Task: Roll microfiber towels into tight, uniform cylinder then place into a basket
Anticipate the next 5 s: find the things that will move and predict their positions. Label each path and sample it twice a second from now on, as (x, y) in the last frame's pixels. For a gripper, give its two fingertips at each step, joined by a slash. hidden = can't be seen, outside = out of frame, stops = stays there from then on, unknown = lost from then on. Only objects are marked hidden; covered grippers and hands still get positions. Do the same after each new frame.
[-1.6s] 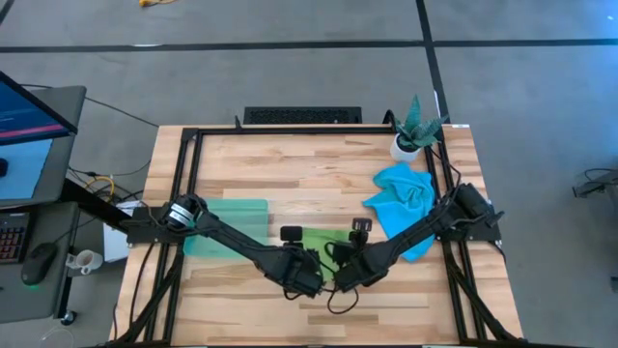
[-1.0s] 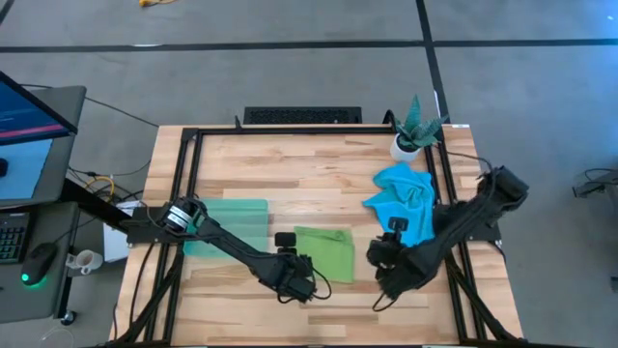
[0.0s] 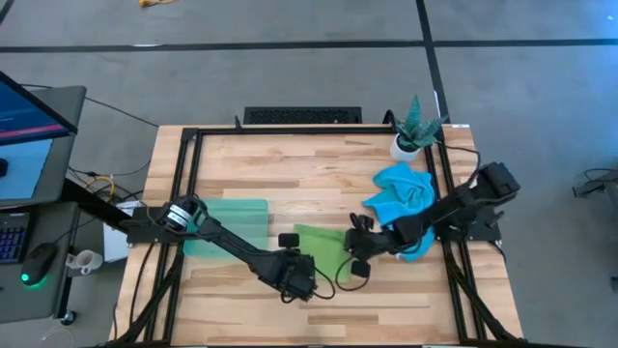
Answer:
green microfiber towel: (322, 253) (321, 247) (321, 242) (323, 241) (328, 240) stops
robot's left gripper: (299, 255)/(300, 261) (301, 229)/(300, 234) (302, 232)/(302, 238) (298, 240)/(298, 246) (307, 226)/(306, 232) (326, 255)/(325, 261) (322, 258)/(322, 264) (327, 263)/(326, 269) (319, 246)/(320, 252) (317, 248)/(318, 255) (317, 250)/(318, 257)

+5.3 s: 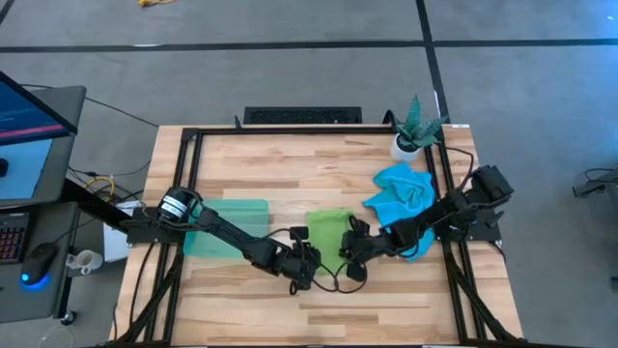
robot's left gripper: (317, 251)/(317, 258) (316, 250)/(316, 257) (312, 257)/(311, 264) (309, 266)/(308, 273) (311, 262)/(311, 271) (311, 262)/(310, 273) (310, 262)/(309, 273) (314, 265)/(313, 276) (316, 265)/(315, 275) (315, 265)/(313, 275) (313, 261)/(313, 268)
robot's right gripper: (340, 255)/(341, 250) (342, 254)/(342, 249) (350, 264)/(349, 259) (356, 274)/(354, 268) (358, 269)/(357, 263) (351, 274)/(350, 269) (341, 270)/(341, 264) (347, 281)/(345, 266) (347, 279)/(345, 264) (345, 273)/(345, 259) (345, 266)/(345, 259)

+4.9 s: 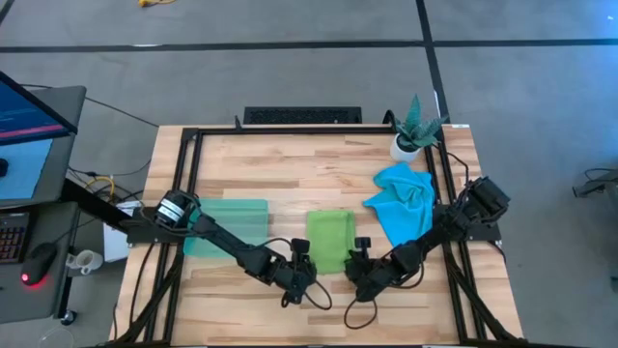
green microfiber towel: (331, 242) (332, 250) (334, 259) (335, 268) (338, 264) (340, 260) (342, 257) stops
robot's left gripper: (314, 262)/(313, 271) (312, 266)/(312, 267) (309, 275)/(309, 276) (310, 291)/(310, 292) (313, 283)/(313, 283) (313, 282)/(313, 282) (317, 271)/(317, 272) (318, 267)/(318, 268) (317, 265)/(317, 271) (323, 264)/(323, 270) (334, 278)/(333, 285)
robot's right gripper: (345, 267)/(345, 258) (345, 265)/(345, 264) (346, 281)/(346, 281) (350, 302)/(350, 301) (351, 296)/(351, 295) (352, 279)/(352, 278) (354, 270)/(354, 270) (356, 267)/(356, 267) stops

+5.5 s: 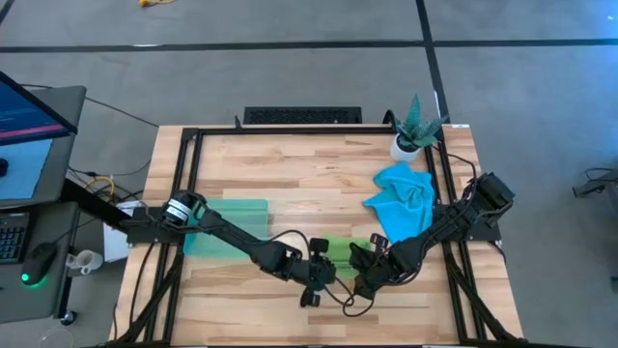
robot's right gripper: (359, 266)/(359, 265) (358, 266)/(359, 265) (358, 266)/(359, 264) (366, 263)/(369, 254) (374, 267)/(377, 257) (366, 270)/(368, 262) (355, 267)/(355, 265) (352, 267)/(352, 267) stops

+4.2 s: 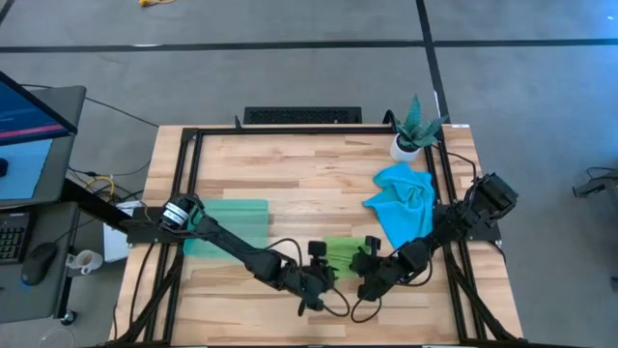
robot's left gripper: (339, 269)/(338, 275) (342, 264)/(342, 270) (336, 267)/(336, 273) (336, 267)/(336, 273) (336, 267)/(335, 273) (335, 266)/(335, 271) (335, 266)/(335, 271) (335, 265)/(335, 271) (335, 265)/(335, 271) (334, 265)/(334, 271) (327, 252)/(326, 258)
robot's right gripper: (352, 268)/(352, 267) (352, 268)/(352, 268) (351, 271)/(352, 267) (359, 270)/(360, 263) (372, 290)/(371, 281) (360, 291)/(358, 278) (361, 279)/(359, 265) (362, 277)/(361, 262) (362, 277)/(361, 263) (361, 271)/(362, 265) (361, 269)/(361, 267)

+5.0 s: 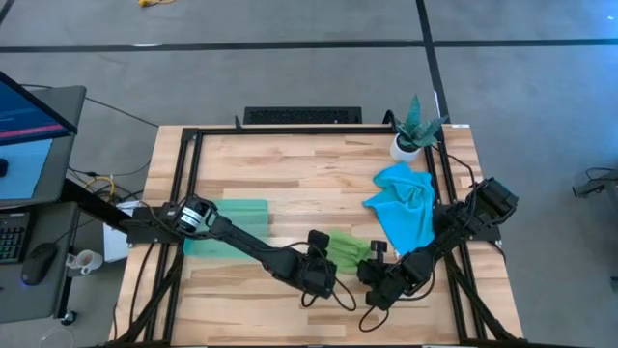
green microfiber towel: (349, 254) (348, 254) (348, 254) (348, 254) (348, 253) (348, 252) (345, 261) (341, 286) (339, 302) (337, 293) (337, 286)
robot's left gripper: (327, 252)/(326, 258) (323, 249)/(322, 255) (320, 240)/(317, 254) (325, 259)/(321, 273) (325, 248)/(322, 262) (323, 244)/(322, 257) (319, 261)/(319, 263) (296, 292)/(296, 294) (301, 291)/(301, 291) (322, 294)/(322, 294) (333, 286)/(333, 286)
robot's right gripper: (361, 269)/(361, 267) (361, 269)/(361, 268) (360, 269)/(361, 268) (360, 269)/(360, 268) (360, 270)/(360, 269) (360, 270)/(360, 269) (359, 275)/(359, 274) (365, 316)/(365, 314) (360, 312)/(360, 311) (359, 304)/(359, 303) (358, 294)/(358, 293)

